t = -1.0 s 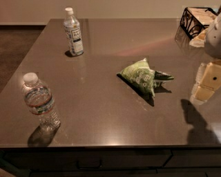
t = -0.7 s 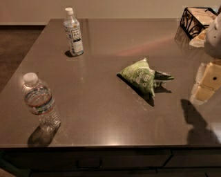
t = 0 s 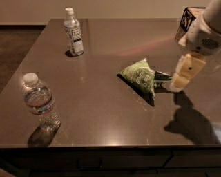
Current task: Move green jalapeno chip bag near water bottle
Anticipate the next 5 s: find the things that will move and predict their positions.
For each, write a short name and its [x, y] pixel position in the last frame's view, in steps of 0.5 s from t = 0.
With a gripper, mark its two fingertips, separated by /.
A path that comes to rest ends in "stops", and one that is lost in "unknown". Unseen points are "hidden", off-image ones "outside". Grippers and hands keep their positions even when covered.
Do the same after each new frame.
green jalapeno chip bag: [145, 77] [145, 76] [144, 75] [141, 74] [139, 73] [138, 71] [136, 71] [126, 75] [112, 82] [97, 93] [90, 100]
robot gripper: [174, 90]/[177, 72] [162, 86]/[165, 70] [153, 84]/[157, 71] [149, 85]/[153, 72] [148, 85]/[153, 72] [147, 78]/[150, 70] [144, 72]/[145, 68] [135, 75]/[135, 72] [124, 80]/[123, 77] [108, 87]/[108, 84] [102, 95]/[99, 86]

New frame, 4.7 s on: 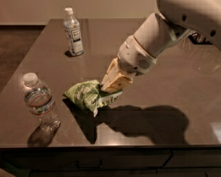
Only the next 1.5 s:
green jalapeno chip bag: [92, 96] [90, 102] [88, 108] [86, 112]
robot gripper: [103, 90]/[103, 86] [101, 98]/[98, 85] [99, 105]/[93, 85] [97, 110]/[90, 84]

